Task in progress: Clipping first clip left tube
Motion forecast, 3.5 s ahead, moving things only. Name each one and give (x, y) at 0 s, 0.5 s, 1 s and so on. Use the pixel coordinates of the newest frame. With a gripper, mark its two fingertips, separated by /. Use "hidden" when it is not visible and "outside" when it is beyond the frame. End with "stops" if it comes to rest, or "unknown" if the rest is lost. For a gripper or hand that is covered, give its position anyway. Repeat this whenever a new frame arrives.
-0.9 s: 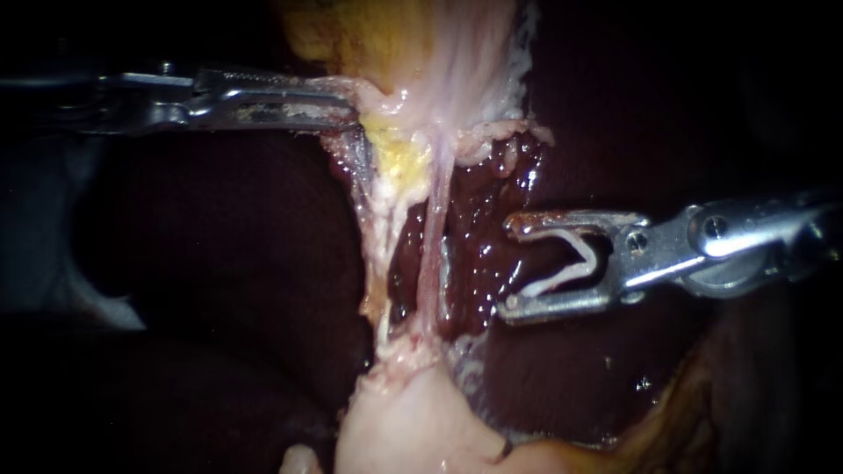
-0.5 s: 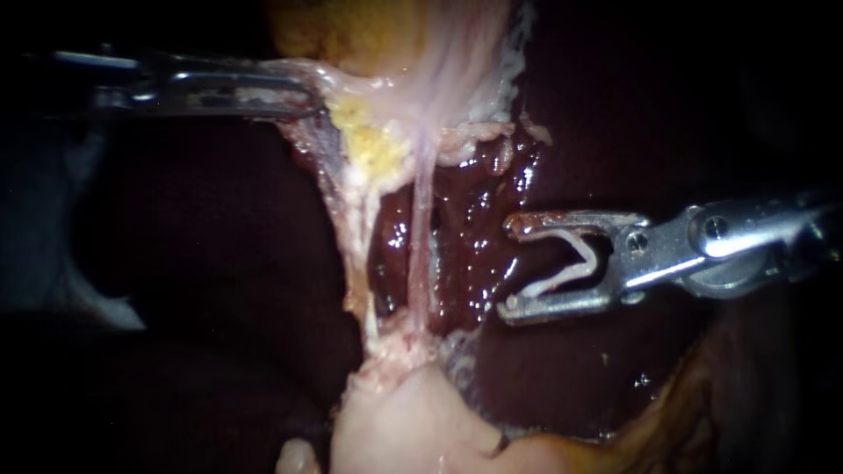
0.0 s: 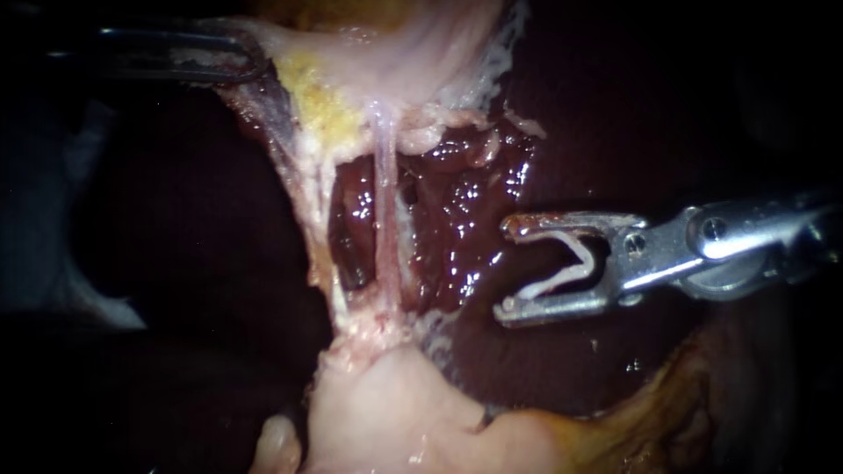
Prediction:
white surgical clip: (560, 263) (476, 283) (382, 296) (355, 310) (328, 323) (300, 337) (286, 344) (278, 349)
right gripper: (502, 226)/(495, 313) (419, 252)/(404, 333) (335, 262)/(321, 345) (309, 280)/(295, 359) (284, 298)/(270, 372) (258, 316)/(244, 386) (243, 334)/(235, 375) (234, 345)/(229, 369)

